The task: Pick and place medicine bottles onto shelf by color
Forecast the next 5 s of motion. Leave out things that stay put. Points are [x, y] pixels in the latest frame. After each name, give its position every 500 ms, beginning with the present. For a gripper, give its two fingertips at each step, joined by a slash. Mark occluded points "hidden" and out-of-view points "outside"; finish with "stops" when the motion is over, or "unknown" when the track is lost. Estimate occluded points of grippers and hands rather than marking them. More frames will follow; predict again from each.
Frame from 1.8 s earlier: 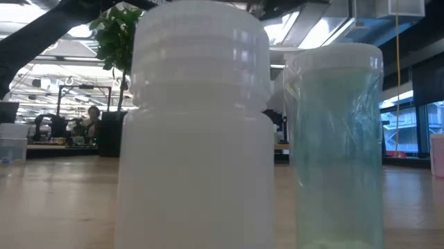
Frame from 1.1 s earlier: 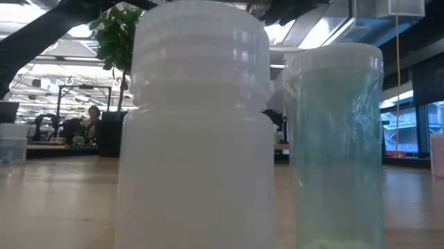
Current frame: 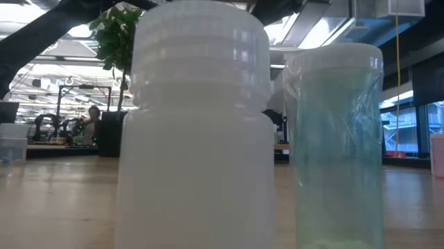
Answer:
robot's left gripper: [175, 107]/[174, 107] [176, 106]/[175, 106] [172, 117]/[171, 117] [174, 119]/[172, 119] [172, 123]/[170, 124] [173, 127]/[171, 127] [174, 128]/[170, 129] [174, 126]/[169, 128] [173, 116]/[168, 117] [178, 95]/[176, 96] [159, 58]/[157, 54]

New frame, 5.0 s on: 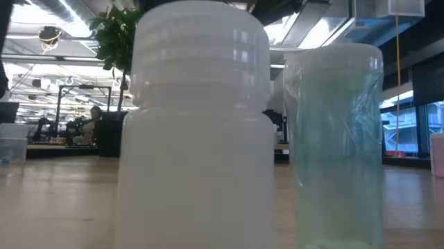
robot's left gripper: [159, 58]/[157, 54] [127, 39]/[115, 27] [90, 53]/[67, 41] [96, 40]/[81, 28] [101, 31]/[87, 17] [101, 28]/[85, 15] [99, 19]/[82, 3] [100, 18]/[83, 1] [99, 18]/[82, 0] [99, 18]/outside outside
robot's right gripper: [251, 22]/[257, 28] [251, 22]/[257, 28] [251, 5]/[252, 21] outside outside outside outside outside outside/[139, 23] outside/[134, 68] [248, 64]/[126, 111]

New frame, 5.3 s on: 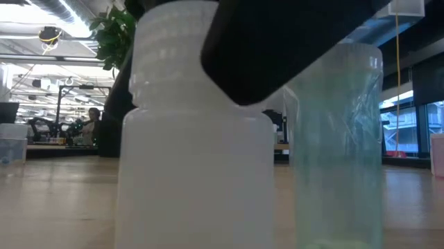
white plastic bottle: [196, 140] [184, 142] [179, 121] [167, 38] [181, 50] [190, 68] [199, 82] [206, 99] [209, 122] [210, 130] [213, 131]
robot's left gripper: outside outside outside outside outside outside outside [128, 11]/outside [130, 18]/[134, 5] stops
robot's right gripper: [243, 61]/[127, 112] [203, 82]/[141, 107] [184, 72]/[141, 100] outside/[154, 24] [178, 33]/[170, 44] [187, 55]/[184, 60] [197, 77]/[198, 81] [205, 92]/[208, 94] [205, 117]/[208, 118] [206, 125]/[209, 125] [208, 126]/[212, 126]

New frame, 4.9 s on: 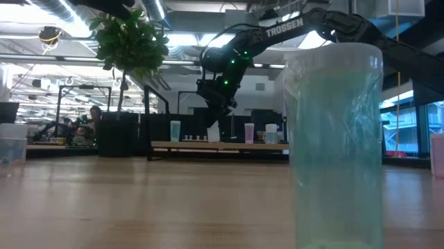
robot's left gripper: [130, 18]/[133, 5] [130, 18]/[133, 5] [129, 18]/[132, 5] [129, 19]/[132, 6] [128, 20]/[131, 7] [108, 38]/[110, 28] [61, 63]/[63, 60] [51, 73]/[55, 73] [24, 97]/[28, 101] [26, 99]/[29, 102] [18, 115]/[22, 122]
robot's right gripper: [208, 126]/[212, 126] [209, 126]/[213, 126] [208, 126]/[214, 126] [211, 114]/[217, 115] [210, 49]/[212, 55] outside outside outside outside outside outside

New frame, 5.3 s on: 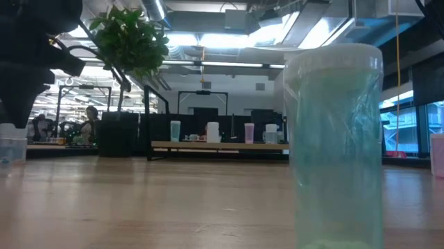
clear bottle with colored pills: [11, 144] [11, 144] [15, 144] [18, 144] [19, 144] [53, 135] [94, 123] [131, 125] [164, 136] [197, 147] [207, 146]
robot's left gripper: [15, 119]/[19, 127] [20, 125]/[27, 132] [16, 128]/[28, 134] [21, 132]/[32, 136] [21, 132]/[29, 135] [24, 134]/[28, 135] [85, 111]/[88, 108] [160, 122]/[160, 121] [200, 139]/[200, 139] [203, 140]/[202, 141] [209, 136]/[208, 136]

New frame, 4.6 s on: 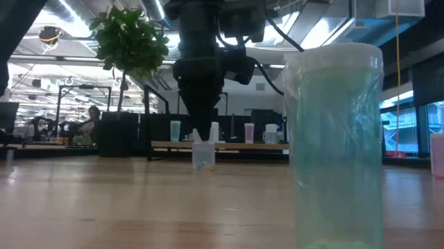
robot's left gripper: [206, 139]/[205, 139] [209, 136]/[208, 136] [209, 136]/[208, 136] [206, 120]/[205, 118] [154, 73]/[152, 72] [100, 43]/[98, 38] [60, 39]/[58, 31] [50, 33]/[46, 22] [53, 32]/[49, 21] [57, 31]/[54, 20] [56, 31]/[55, 20]
robot's right gripper: outside outside outside outside outside outside outside [224, 28]/[211, 36] [208, 92]/[201, 95] [201, 115]/[195, 116] [203, 131]/[197, 130]

